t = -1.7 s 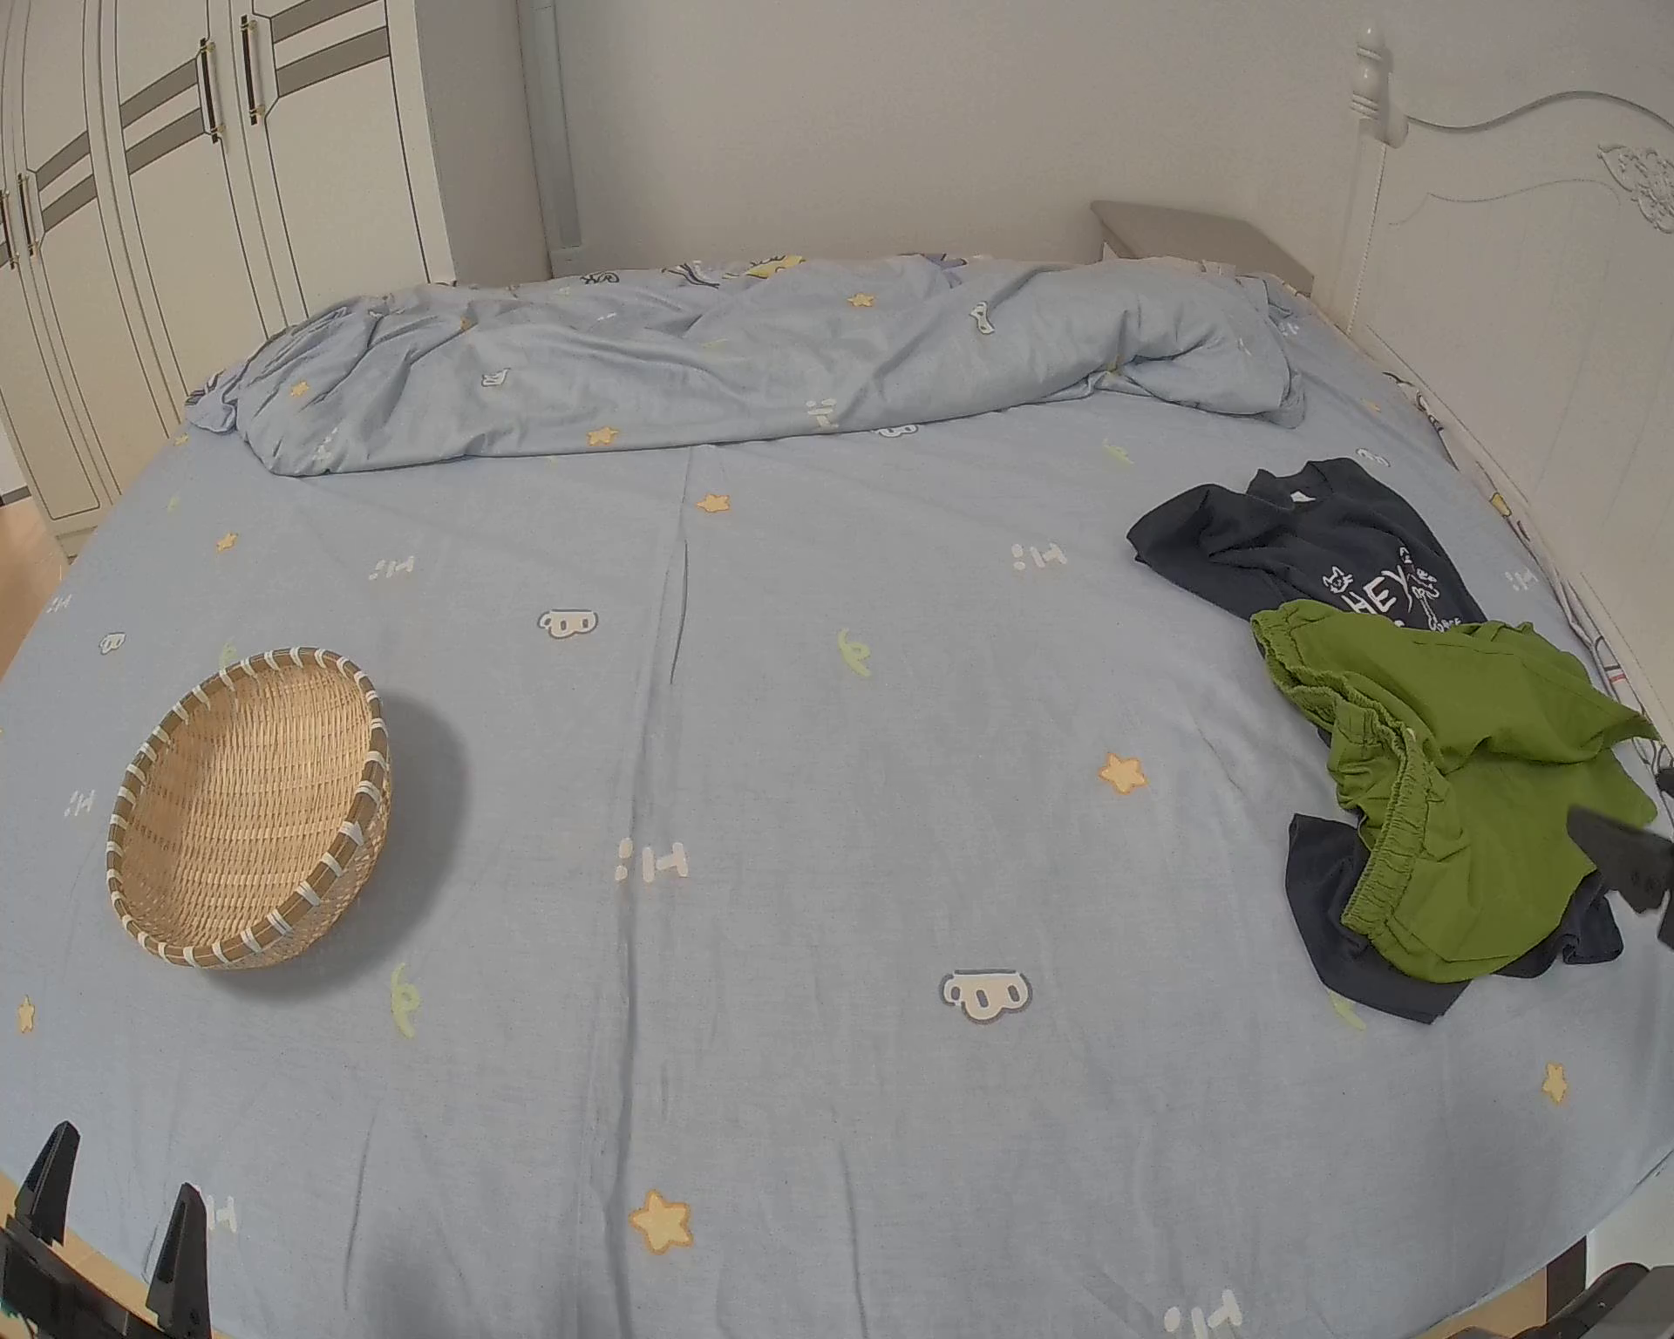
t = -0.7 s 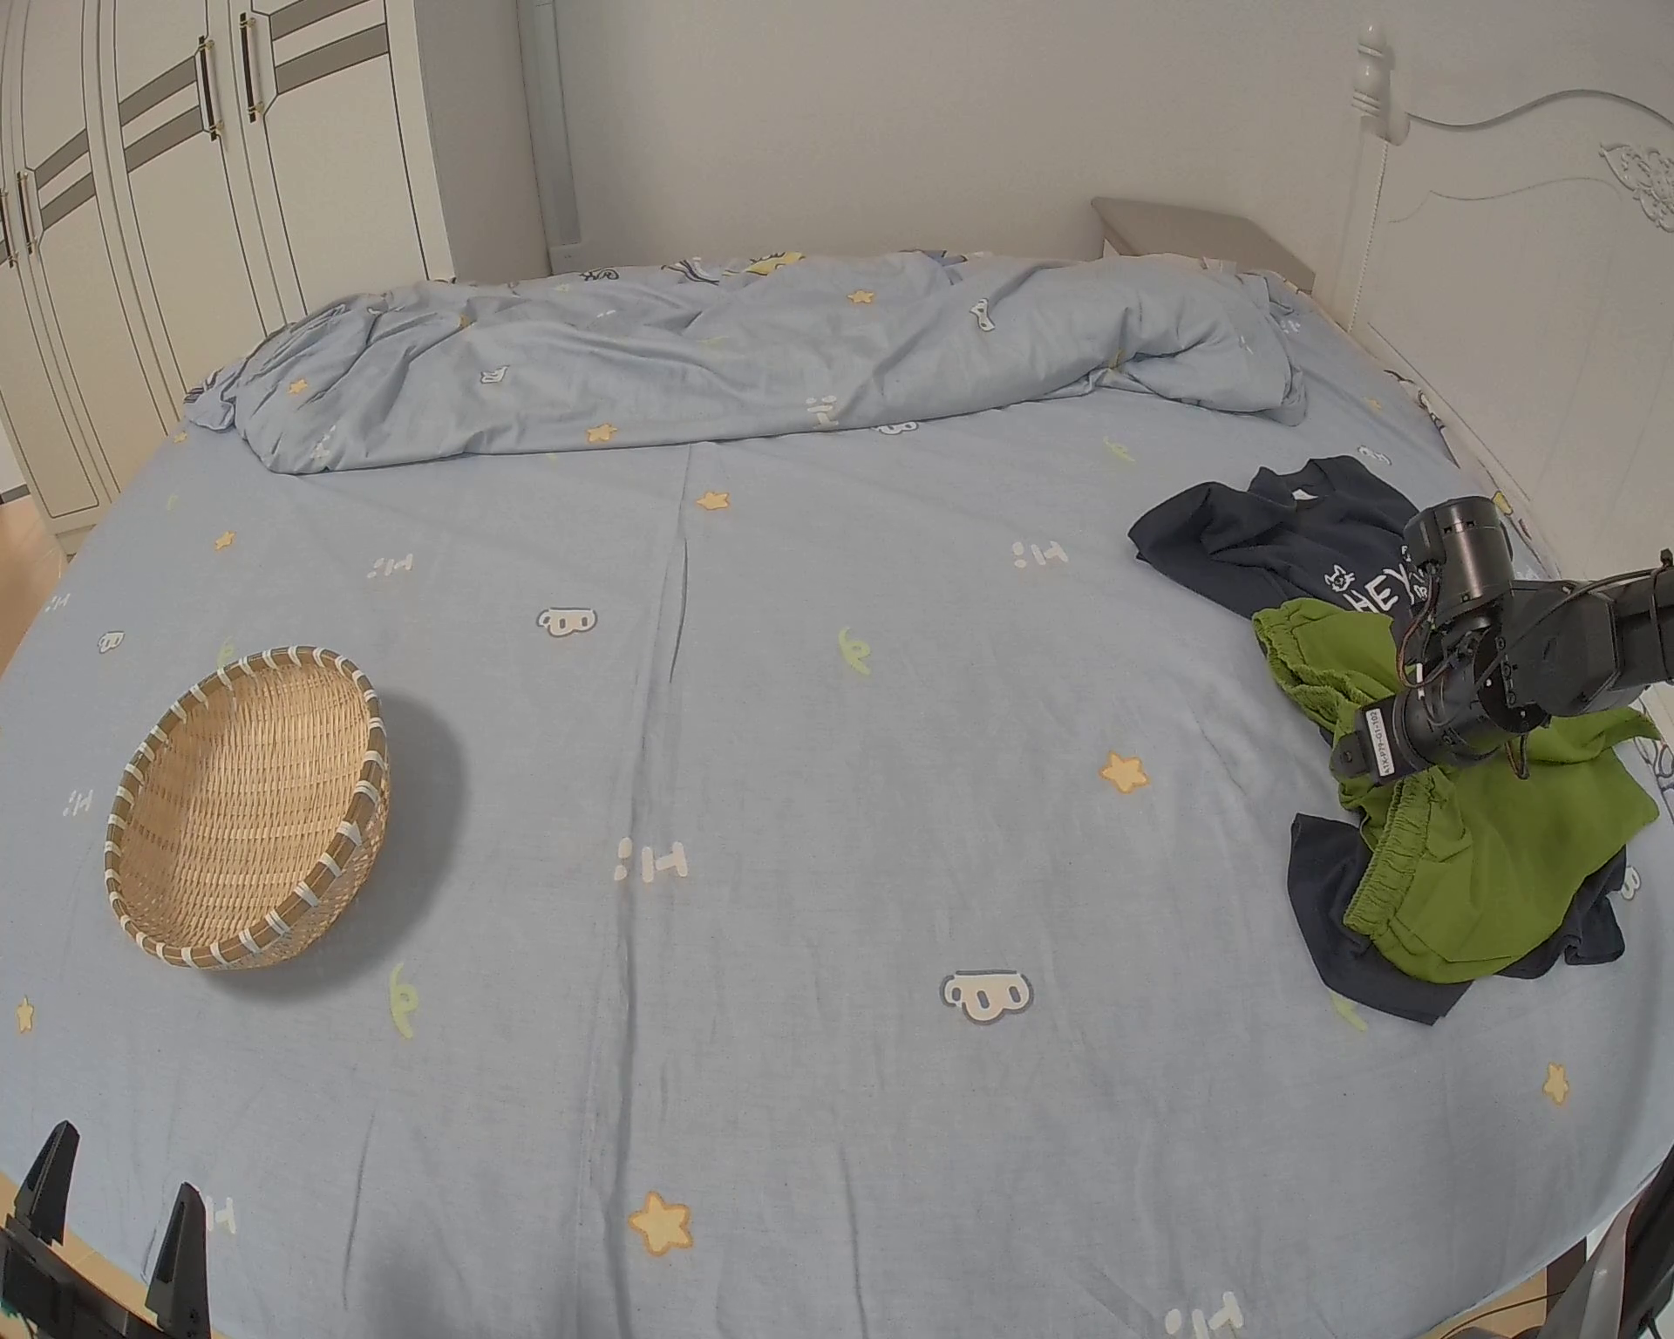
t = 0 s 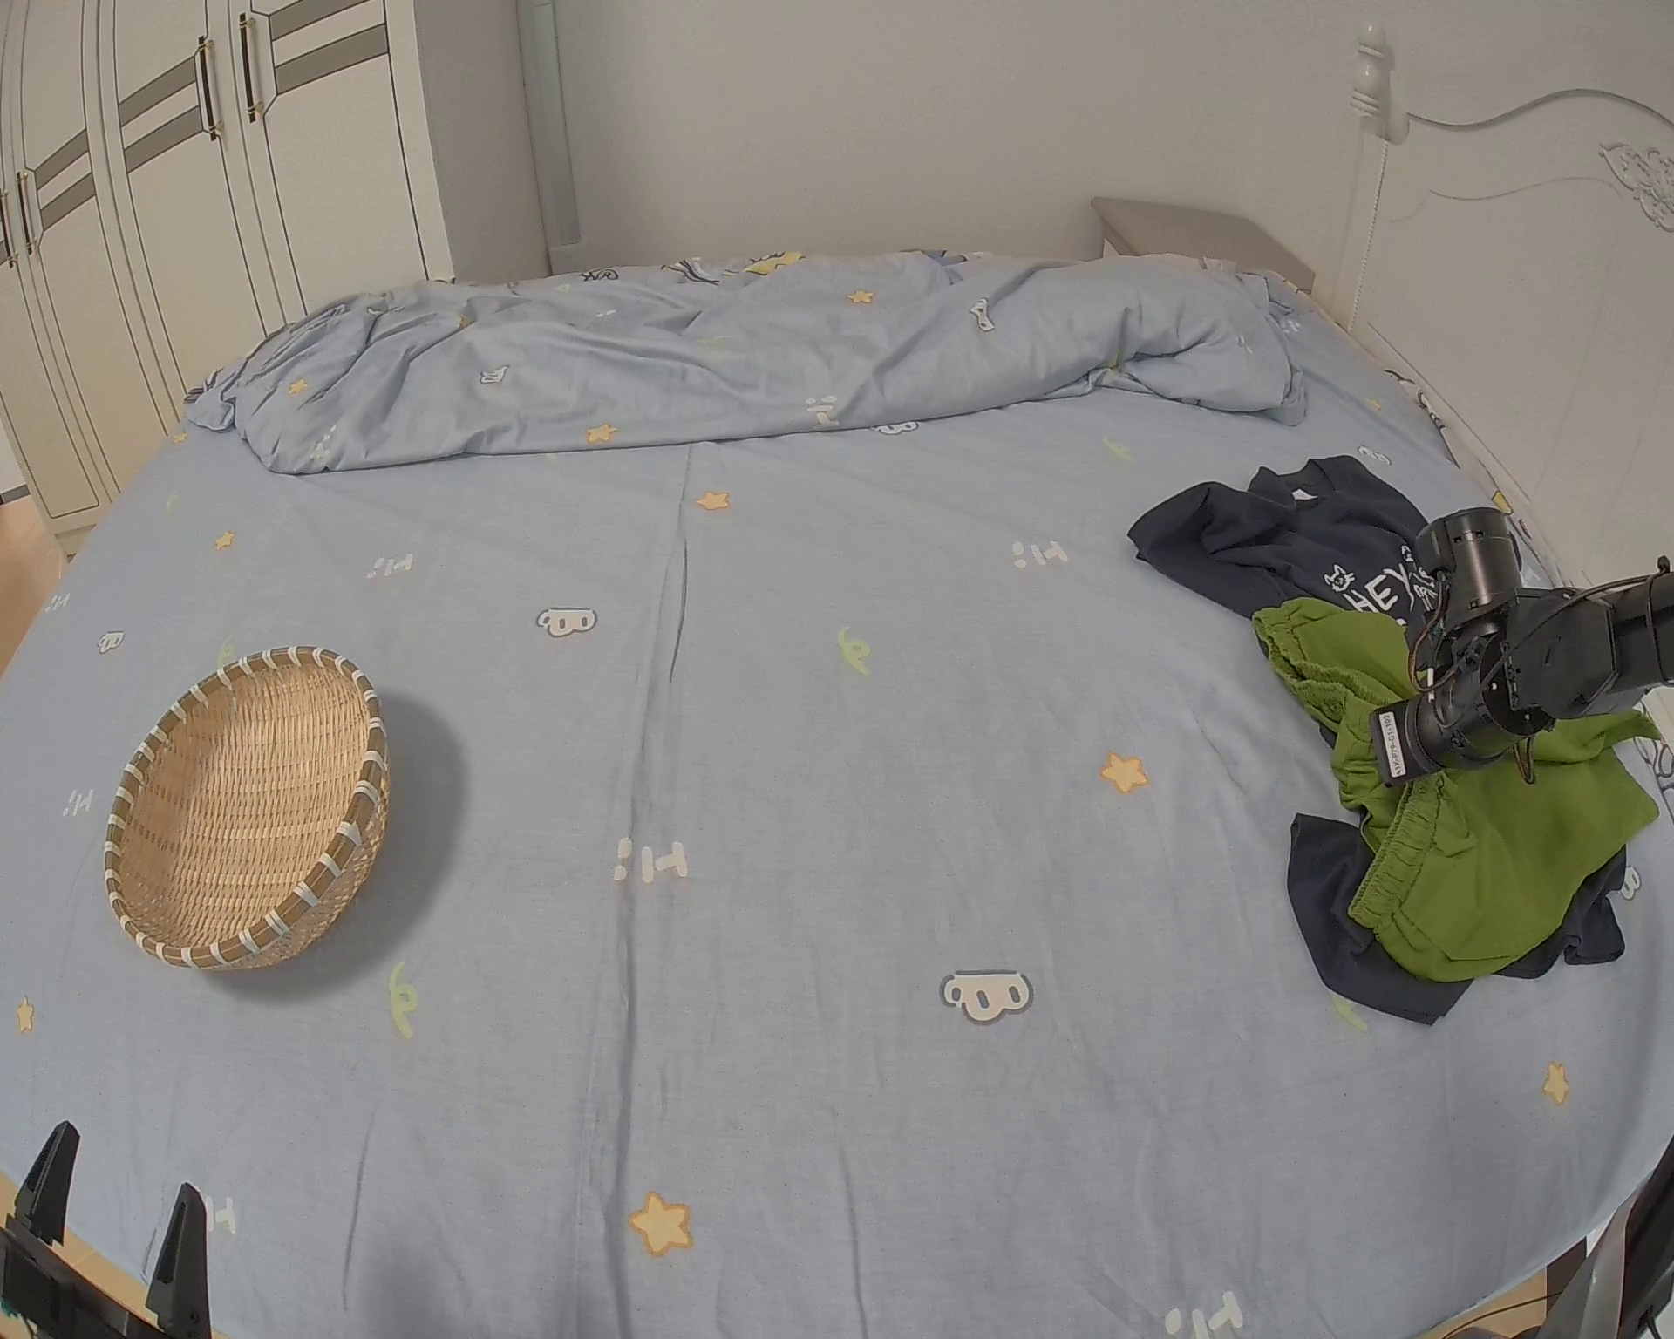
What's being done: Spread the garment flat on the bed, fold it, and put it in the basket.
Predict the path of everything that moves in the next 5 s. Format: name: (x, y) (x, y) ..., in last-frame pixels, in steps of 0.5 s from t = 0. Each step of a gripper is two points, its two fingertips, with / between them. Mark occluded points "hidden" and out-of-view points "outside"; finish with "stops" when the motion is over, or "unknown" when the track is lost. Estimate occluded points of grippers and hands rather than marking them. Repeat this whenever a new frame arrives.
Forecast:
green drawstring shorts: (1467, 777) (1441, 765) (1349, 787) (1159, 858) (968, 928) (957, 936) (945, 943) stops
robot's left gripper: (74, 1121)/(194, 1186) (74, 1121)/(194, 1186) (74, 1121)/(194, 1186) (74, 1121)/(194, 1186) (74, 1121)/(194, 1186) (74, 1121)/(194, 1186) (74, 1121)/(194, 1186) (75, 1122)/(195, 1187) (67, 1115)/(188, 1181) outside/(11, 1023) (285, 1012)/(374, 1051)
robot's right gripper: (1399, 749)/(1419, 742) (1376, 721)/(1388, 718) (1161, 647)/(1176, 648) (855, 591)/(878, 594) (730, 729)/(751, 728) (675, 851)/(765, 833) (722, 843)/(884, 814) (1068, 820)/(1191, 821) (1182, 861)/(1295, 862) (1192, 857)/(1303, 857) (1212, 877)/(1321, 878)

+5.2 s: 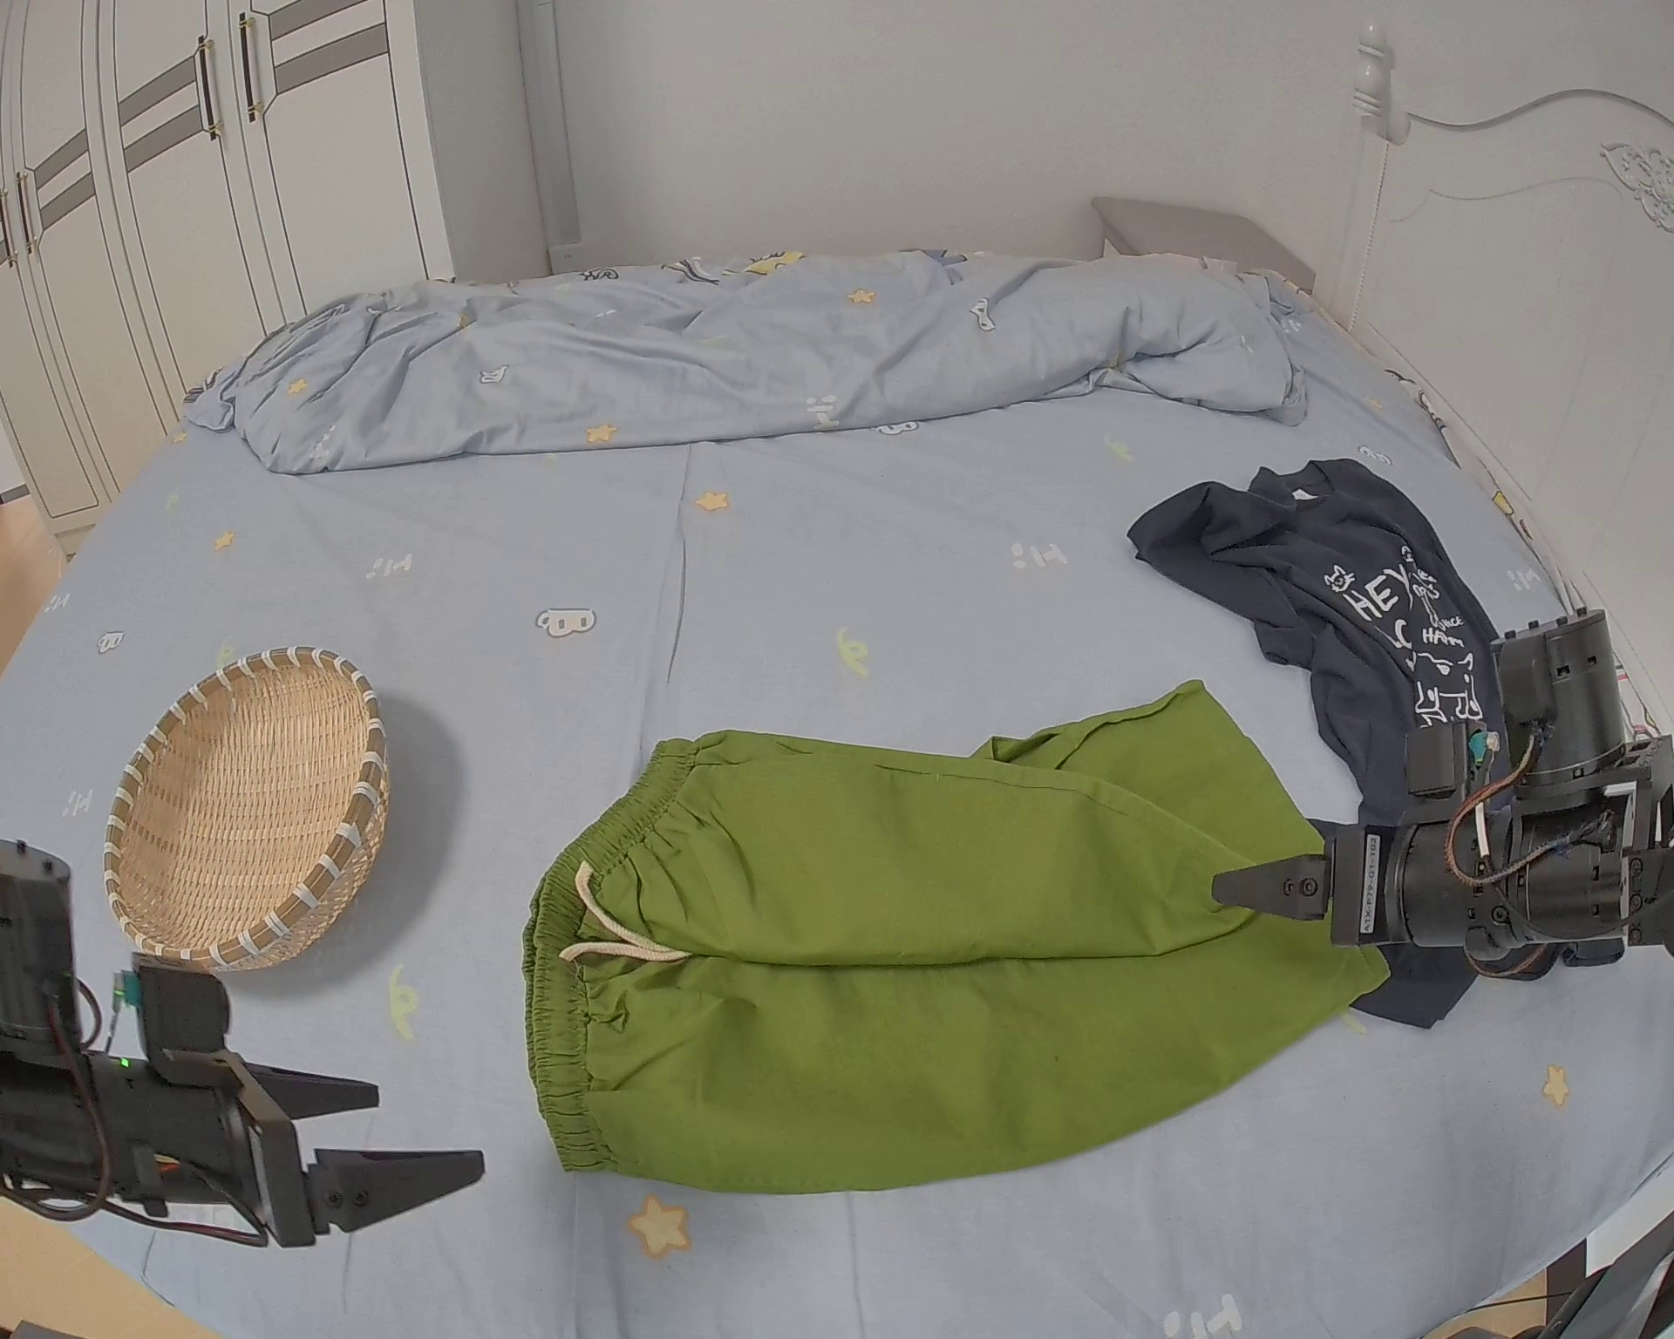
green drawstring shorts: (936, 949) (936, 949) (936, 949) (927, 951) (917, 952) (891, 962) (860, 975) (847, 981) (847, 981) (851, 984) (856, 1024)
robot's left gripper: (374, 1084)/(473, 1154) (456, 1100)/(552, 1165) (534, 1077)/(628, 1146) (588, 1114)/(627, 1145) (572, 1143)/(580, 1147) (444, 1137)/(451, 1137) (424, 1129)/(431, 1128) (431, 1128)/(438, 1127) (431, 1125)/(438, 1125) (428, 1123)/(435, 1122) (425, 1162)/(432, 1162)
robot's right gripper: (1218, 887)/(1327, 887) (1214, 909)/(1323, 905) (1208, 916)/(1318, 911) (1209, 915)/(1320, 910) (1217, 926)/(1327, 922) (1269, 969)/(1365, 972) (1246, 1048)/(1323, 1054) (1224, 1084)/(1290, 1093) (1206, 1087)/(1266, 1094) (1250, 1094)/(1255, 1094) (1276, 1174)/(1281, 1173)

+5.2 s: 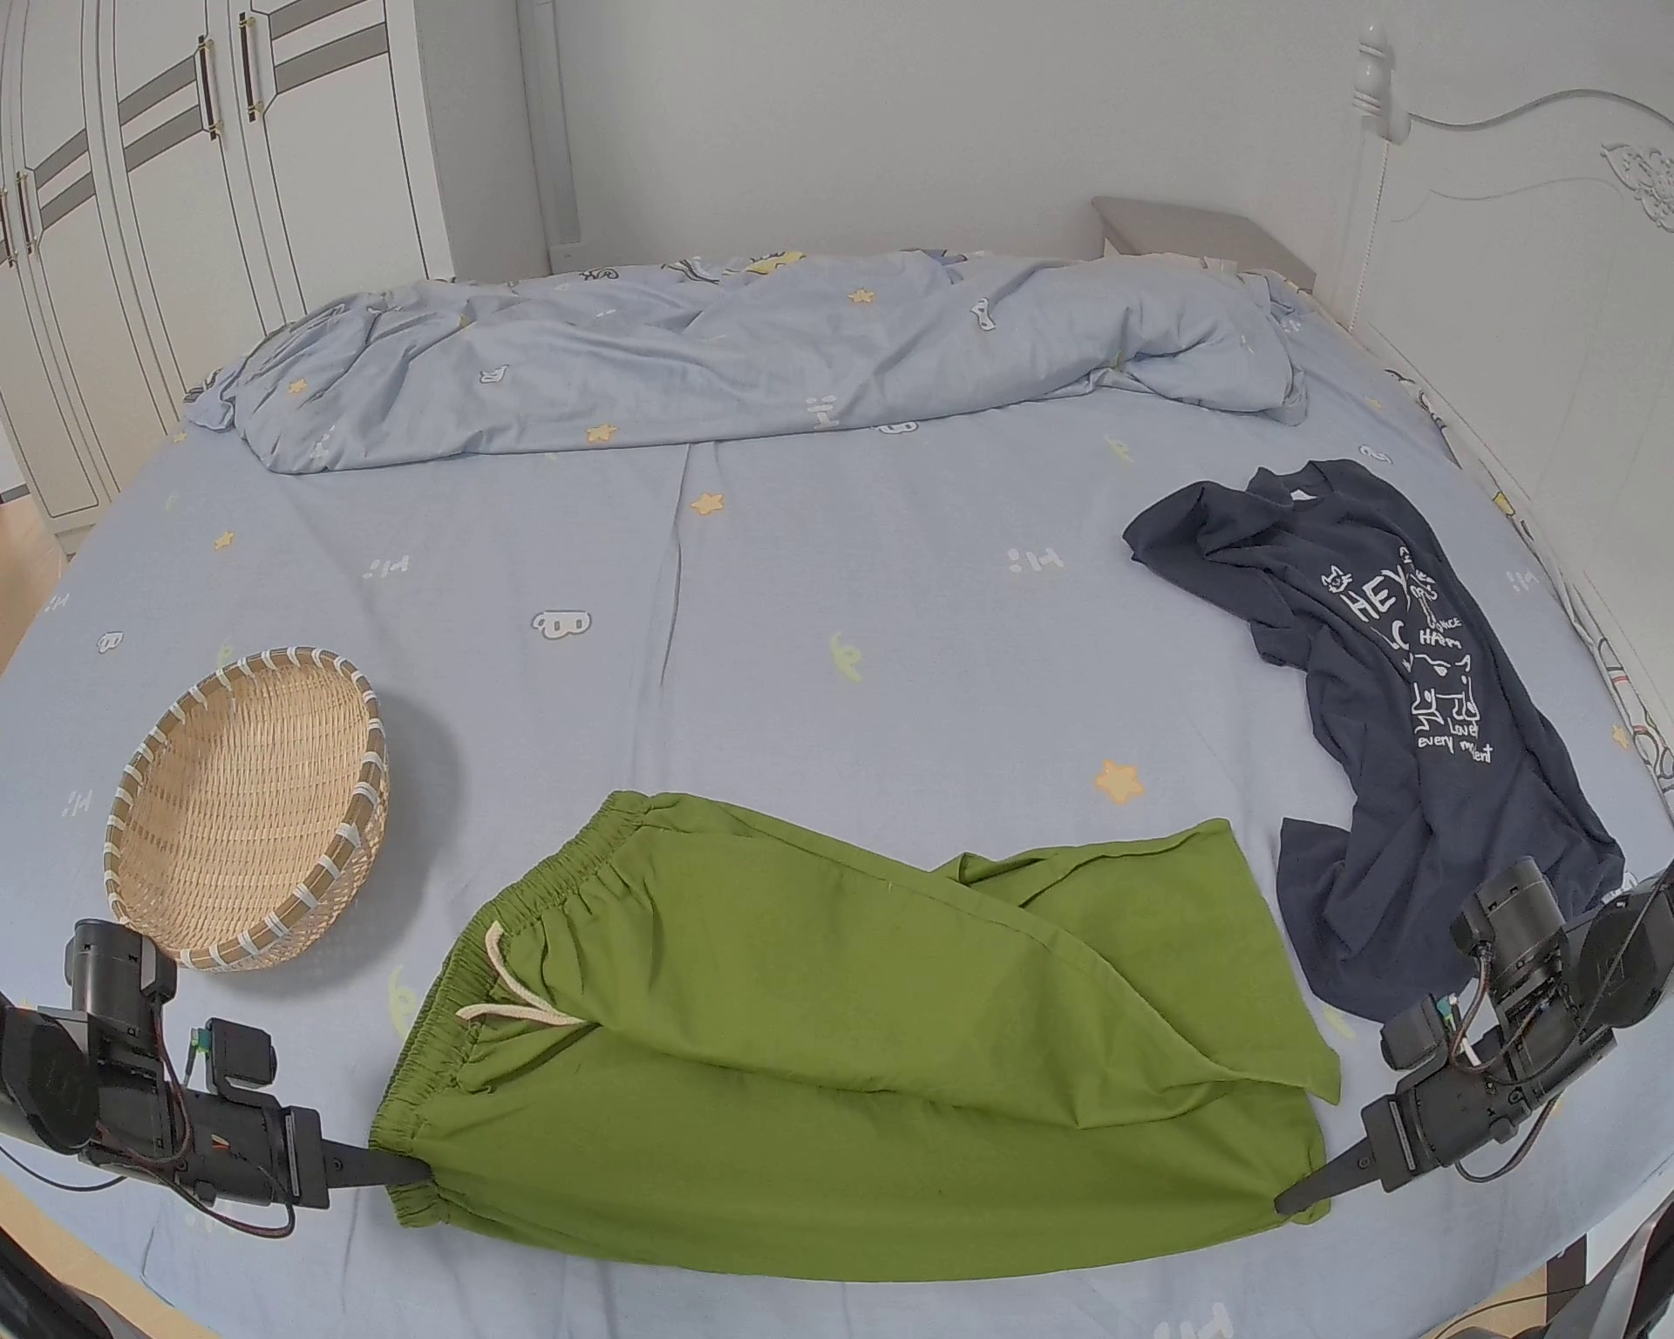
green drawstring shorts: (858, 1049) (853, 1074) (851, 1085) (853, 1088) (853, 1088) (853, 1088) (853, 1088) (853, 1088) (850, 1085) (838, 1070) (832, 1062)
robot's left gripper: (414, 1167)/(421, 1167) (408, 1192)/(415, 1192) (385, 1194)/(447, 1197) (340, 1144)/(409, 1150) (321, 971)/(396, 930) (436, 721)/(523, 659) (534, 796)/(628, 757) (573, 846)/(661, 816) (598, 833)/(607, 830) (533, 768)/(541, 764) (544, 783)/(553, 779)
robot's right gripper: (1287, 1204)/(1292, 1203) (1293, 1229)/(1298, 1227) (1255, 1256)/(1320, 1230) (1282, 1195)/(1349, 1159) (1325, 1037)/(1393, 1007) (1331, 857)/(1398, 851) (1312, 868)/(1381, 865) (1306, 876)/(1376, 874) (1304, 877)/(1374, 876) (1276, 935)/(1347, 927) (1272, 995)/(1343, 987)

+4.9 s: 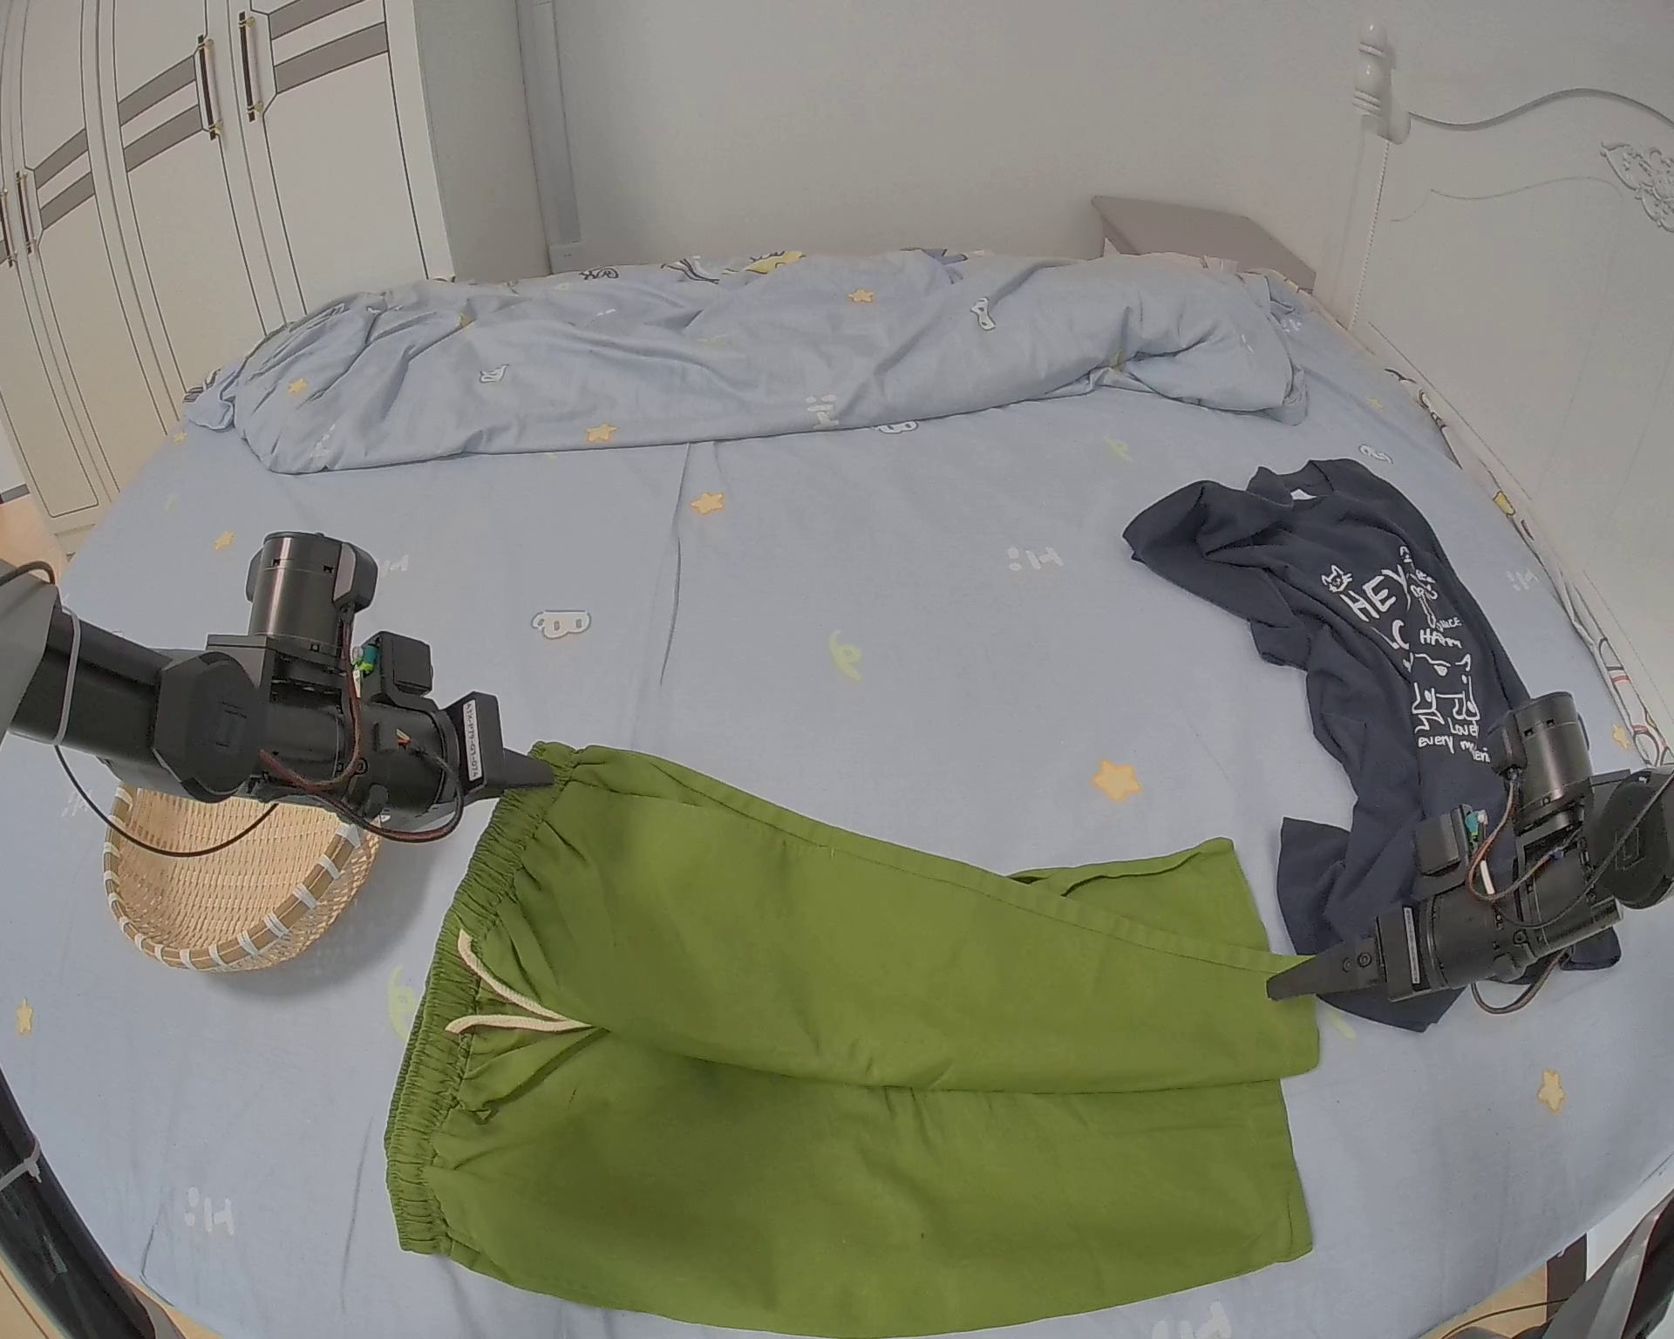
green drawstring shorts: (832, 1062) (832, 1062) (831, 1059) (829, 1048) (827, 1034) (830, 1014) (825, 1023) (816, 1054) stops
robot's left gripper: (541, 778)/(550, 774) (542, 784)/(551, 780) (539, 780)/(548, 777) (537, 778)/(545, 775) (487, 745)/(495, 741) (446, 707)/(454, 703) (452, 712)/(460, 708) (491, 740)/(500, 736) (486, 747)/(494, 744) stops
robot's right gripper: (1272, 989)/(1344, 981) (1254, 1000)/(1323, 993) (1257, 994)/(1271, 993) (1285, 971)/(1290, 971) (1290, 924)/(1296, 923) (1294, 783)/(1299, 782) (1281, 976)/(1287, 973) (1231, 1102)/(1313, 1056) (1204, 1079)/(1288, 1044) (1184, 1045)/(1269, 1019) (1176, 1030)/(1254, 1011)

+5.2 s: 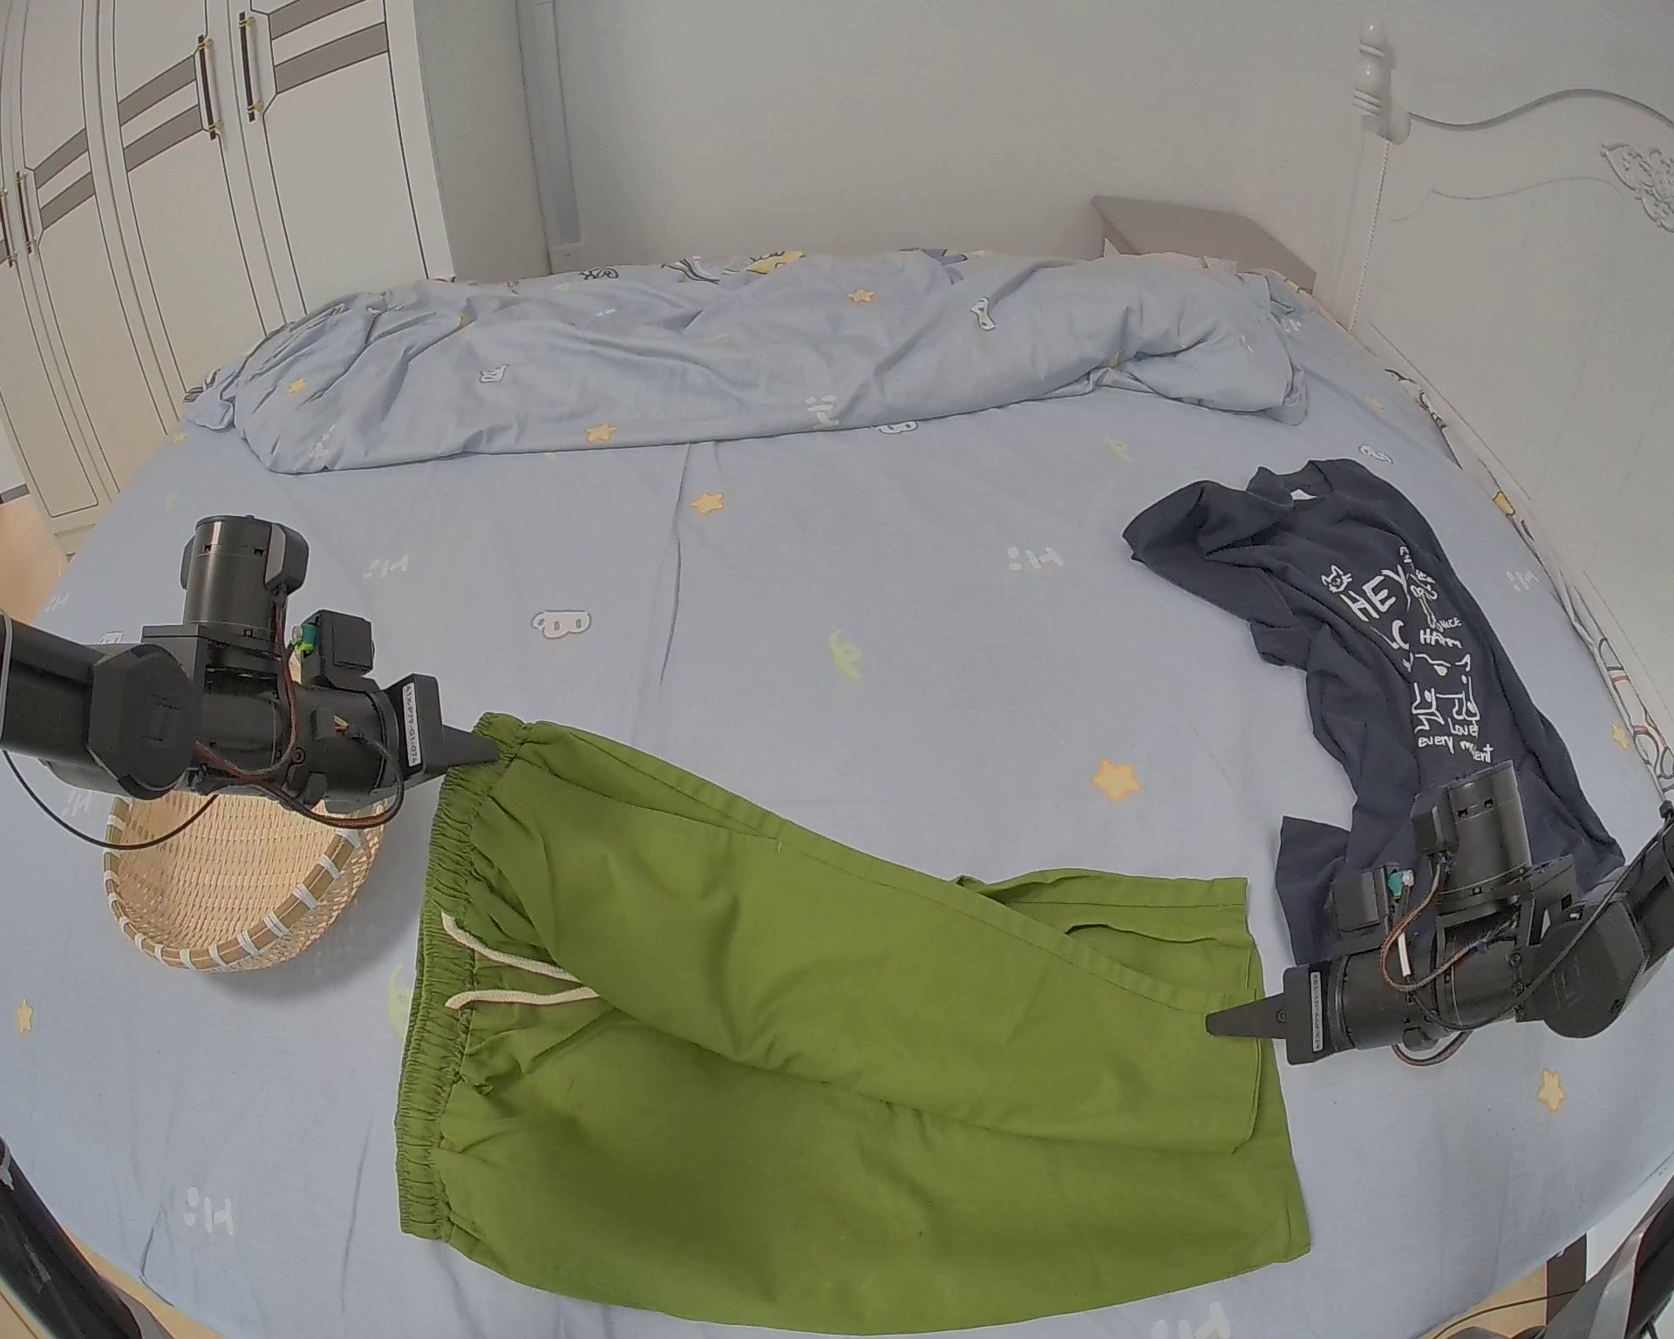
green drawstring shorts: (816, 1057) (827, 1027) (839, 997) (850, 968) (849, 958) (847, 946) (847, 931) (849, 943) (851, 956) stops
robot's left gripper: (486, 753)/(495, 750) (482, 749)/(490, 746) (463, 731)/(471, 728) (426, 700)/(434, 697) (417, 698)/(425, 694) (428, 675)/(435, 672) (439, 673)/(447, 671) (447, 682)/(455, 679) (428, 687)/(515, 660) (432, 667)/(522, 640) (431, 674)/(519, 624)
robot's right gripper: (1210, 1023)/(1230, 1018) (1233, 1001)/(1238, 999) (1280, 849)/(1286, 848) (1240, 641)/(1247, 642) (1179, 596)/(1186, 597) (1147, 562)/(1154, 562) (1132, 556)/(1140, 556) (1129, 571)/(1136, 571) (1070, 582)/(1176, 578) (1080, 586)/(1186, 584) (1133, 574)/(1239, 595)

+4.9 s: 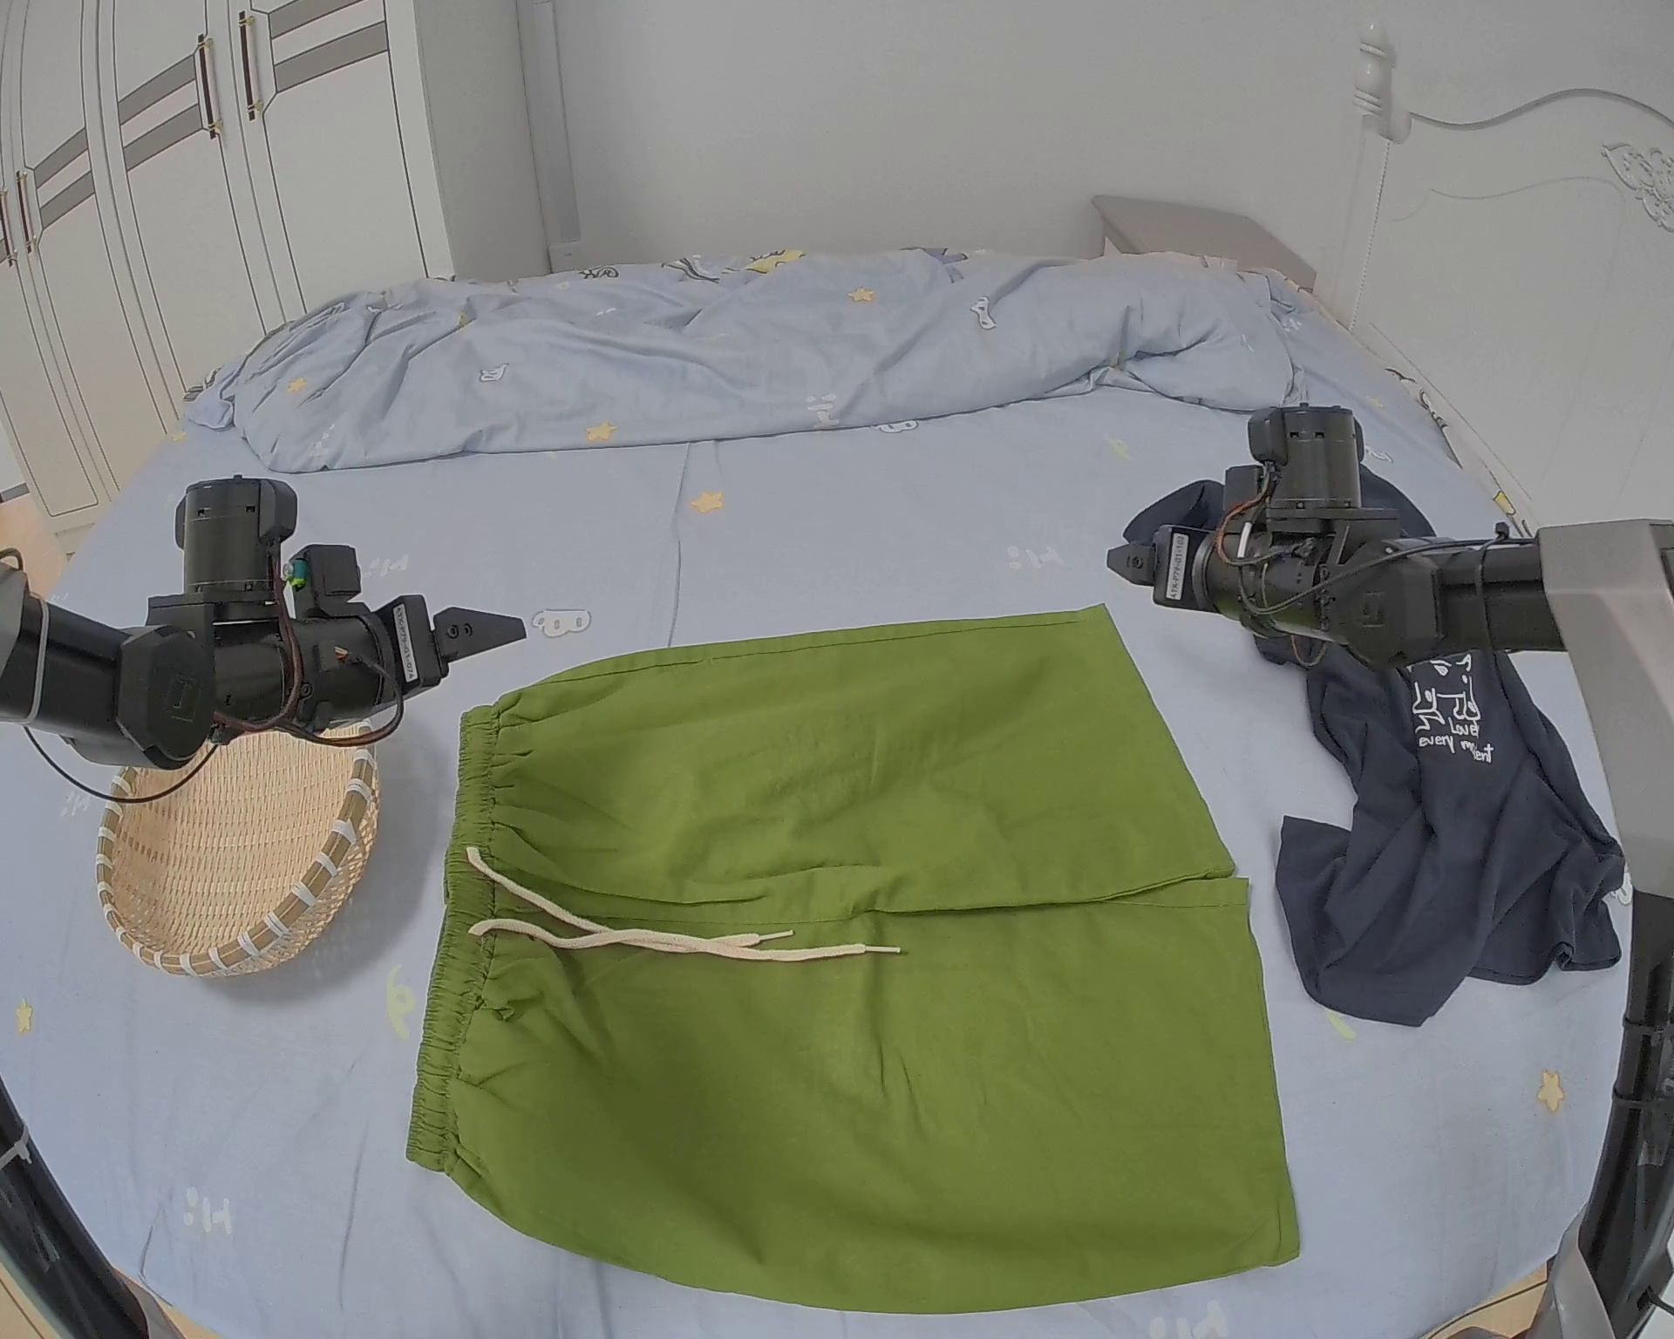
robot's left gripper: (431, 668)/(521, 630) (415, 861)/(501, 803) (391, 1100)/(441, 1056) (402, 1147)/(448, 1104) (437, 1148)/(489, 1115) (430, 1181)/(492, 1157) (448, 1150)/(508, 1131) (458, 1151)/(463, 1149) (414, 1177)/(419, 1176) (401, 1183)/(406, 1182) (398, 1178)/(403, 1177)
robot's right gripper: (1117, 560)/(1224, 575) (1183, 736)/(1283, 769) (1262, 895)/(1352, 916) (1266, 927)/(1357, 939) (1265, 929)/(1356, 940) (1264, 930)/(1355, 941) (1264, 929)/(1355, 940) (1264, 930)/(1355, 941) (1267, 980)/(1358, 982) (1236, 1165)/(1320, 1145) (1229, 1248)/(1314, 1213)

